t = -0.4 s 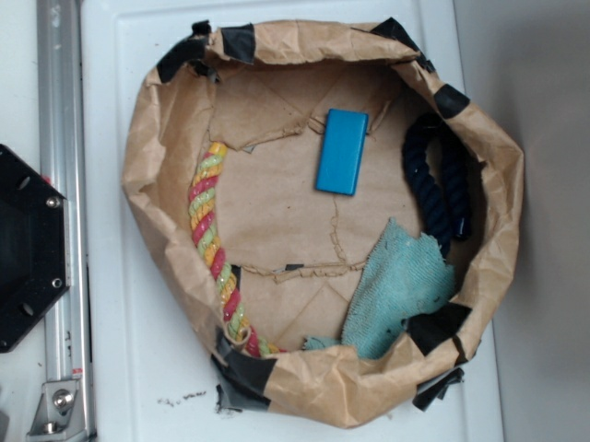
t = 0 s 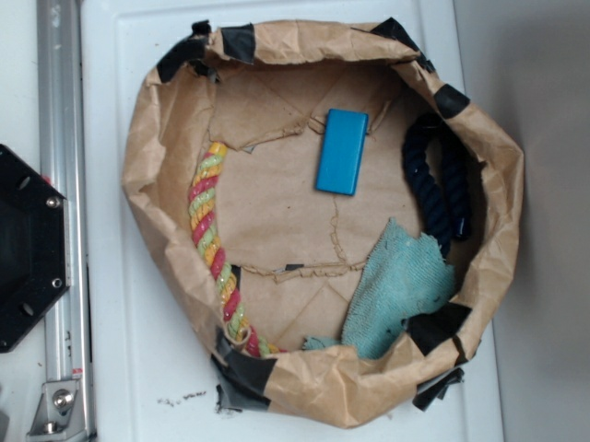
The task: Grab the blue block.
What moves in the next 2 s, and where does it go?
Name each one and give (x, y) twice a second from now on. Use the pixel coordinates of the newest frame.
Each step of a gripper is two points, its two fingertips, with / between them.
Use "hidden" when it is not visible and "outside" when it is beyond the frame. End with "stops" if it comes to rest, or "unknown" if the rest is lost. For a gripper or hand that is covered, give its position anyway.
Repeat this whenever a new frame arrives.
robot's right gripper: outside (178, 132)/(246, 228) (303, 142)/(383, 185) (319, 142)/(392, 176) (341, 163)/(405, 192)

